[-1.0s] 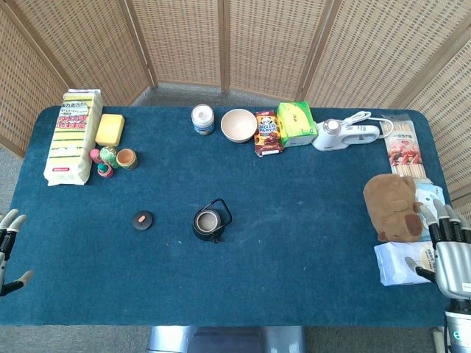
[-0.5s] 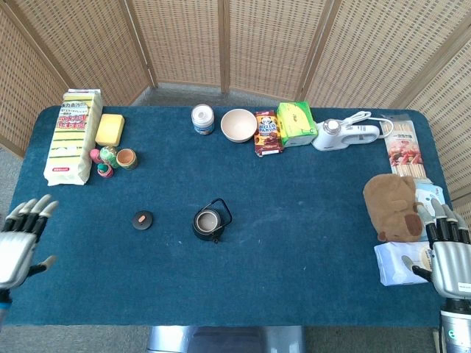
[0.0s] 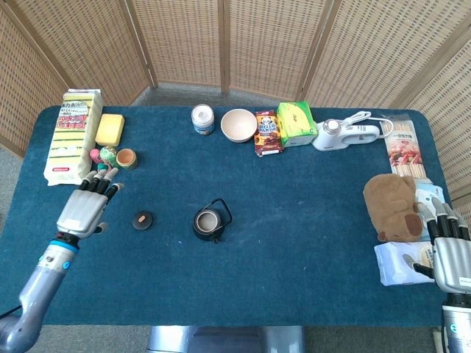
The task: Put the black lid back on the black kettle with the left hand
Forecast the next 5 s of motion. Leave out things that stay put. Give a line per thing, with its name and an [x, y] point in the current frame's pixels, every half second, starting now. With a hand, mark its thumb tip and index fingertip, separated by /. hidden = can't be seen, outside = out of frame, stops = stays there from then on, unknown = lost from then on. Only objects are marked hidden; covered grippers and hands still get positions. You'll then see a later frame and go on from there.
black kettle lid: [143, 220] [143, 220] [143, 220] [143, 220] [143, 220] [143, 220] [145, 218] [166, 217] [192, 218] [204, 219] [209, 220]
left robot hand: [105, 225]/[121, 185] [124, 230]/[141, 193] [133, 231]/[150, 197] [138, 229]/[154, 201] [138, 227]/[152, 204] [139, 225]/[152, 204] [144, 221]/[155, 200] [164, 221]/[176, 199] [190, 222]/[203, 203] [203, 222]/[215, 205] [207, 223]/[219, 204]
right robot hand: [404, 256]/[419, 204] [405, 257]/[422, 205] [409, 256]/[427, 205] [409, 256]/[428, 205] [411, 255]/[430, 204] [410, 256]/[429, 204] [408, 257]/[428, 205] stops

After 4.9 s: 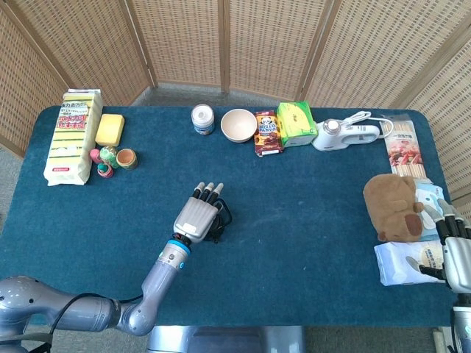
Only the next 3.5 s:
left robot hand: [208, 223]/[220, 205] [204, 224]/[217, 201] [203, 224]/[219, 197] [201, 216]/[219, 182] [203, 214]/[222, 177] [205, 213]/[223, 179] [205, 213]/[225, 177] [155, 207]/[175, 159]

